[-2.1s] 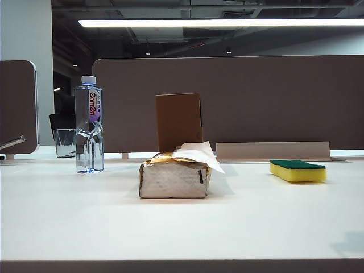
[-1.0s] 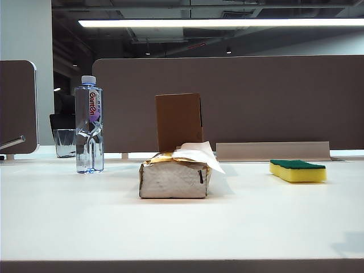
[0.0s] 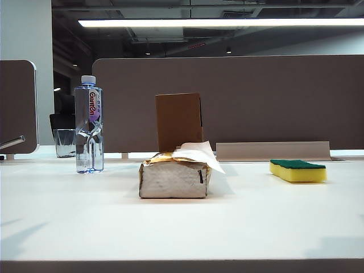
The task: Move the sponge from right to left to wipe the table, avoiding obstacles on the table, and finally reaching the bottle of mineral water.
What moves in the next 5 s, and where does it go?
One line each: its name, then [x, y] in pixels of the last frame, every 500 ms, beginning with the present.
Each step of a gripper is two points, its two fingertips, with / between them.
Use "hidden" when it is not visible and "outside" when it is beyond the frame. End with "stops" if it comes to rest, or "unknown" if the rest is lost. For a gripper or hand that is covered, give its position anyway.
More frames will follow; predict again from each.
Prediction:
robot's right gripper: outside outside outside [313, 51]/[349, 69] [297, 98]/[329, 114] [293, 127]/[323, 144] [290, 151]/[320, 167] [289, 162]/[316, 176] [287, 167]/[306, 176] [298, 173]/[300, 174] [302, 178]/[304, 179]

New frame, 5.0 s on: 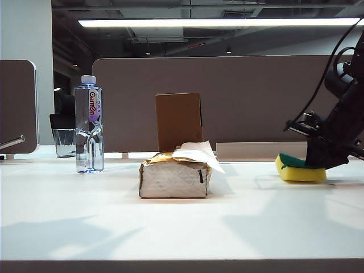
yellow and green sponge: [300, 169] [317, 175] [343, 184] [359, 197] [363, 202] [355, 204] [318, 207] [246, 207] [182, 208] [170, 208] [167, 212]
robot's right gripper: [302, 178]/[303, 178] [315, 185]/[316, 186] [350, 199]/[352, 199] outside outside outside [320, 219]/[322, 221] [244, 218]/[246, 219] [177, 218]/[180, 219] [176, 217]/[178, 218] [172, 210]/[185, 217]

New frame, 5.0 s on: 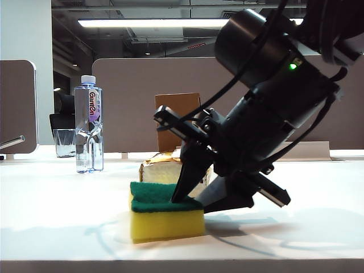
yellow and green sponge: [167, 212] [182, 209] stops
robot's left gripper: outside outside outside outside outside outside outside outside outside [45, 92]/[65, 13] [85, 144]/[111, 80]
robot's right gripper: [173, 209]/[187, 217] [184, 181]/[212, 199] [180, 170]/[211, 193] [204, 139]/[234, 161] [253, 86]/[280, 104] [309, 55]/[339, 63] outside outside outside stops

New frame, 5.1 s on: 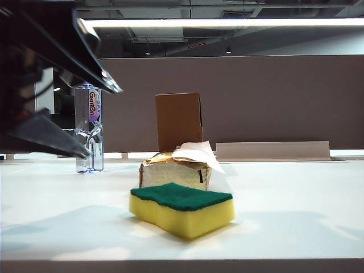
yellow and green sponge: [182, 209] [182, 209] [183, 209] [186, 208] [187, 208] [190, 209] [200, 211] [200, 211] [197, 210] [195, 208] [183, 207]
robot's left gripper: [90, 149]/[116, 85] [115, 189]/[145, 135] [131, 208]/[162, 159] [143, 203]/[173, 157] [140, 206]/[173, 162] [145, 209]/[180, 164] [167, 215]/[204, 172] [164, 218]/[187, 195] [177, 216]/[198, 197] [182, 216]/[184, 215] [170, 216]/[172, 215]

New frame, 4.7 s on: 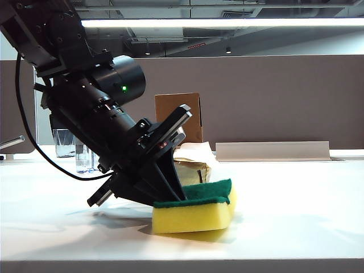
yellow and green sponge: [195, 208] [177, 207] [160, 206] [126, 205] [83, 205] [37, 205] [0, 205] [0, 205] [10, 195] [30, 184] [62, 177]
robot's left gripper: [181, 216]/[183, 215] [162, 215]/[163, 214] [145, 216]/[147, 215] [114, 215]/[116, 214] [71, 214]/[73, 214] [30, 222]/[32, 221] outside outside outside [22, 193]/[24, 192] [58, 186]/[59, 186]

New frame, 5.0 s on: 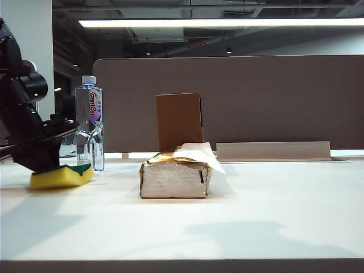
yellow and green sponge: [62, 177] [71, 174] [79, 173] [71, 174] stops
robot's left gripper: [58, 186]/[59, 186] [68, 180]/[69, 180] [59, 180]/[76, 175] [52, 178]/[70, 173] [51, 162]/[71, 157] [50, 82]/[68, 75] outside outside outside outside outside

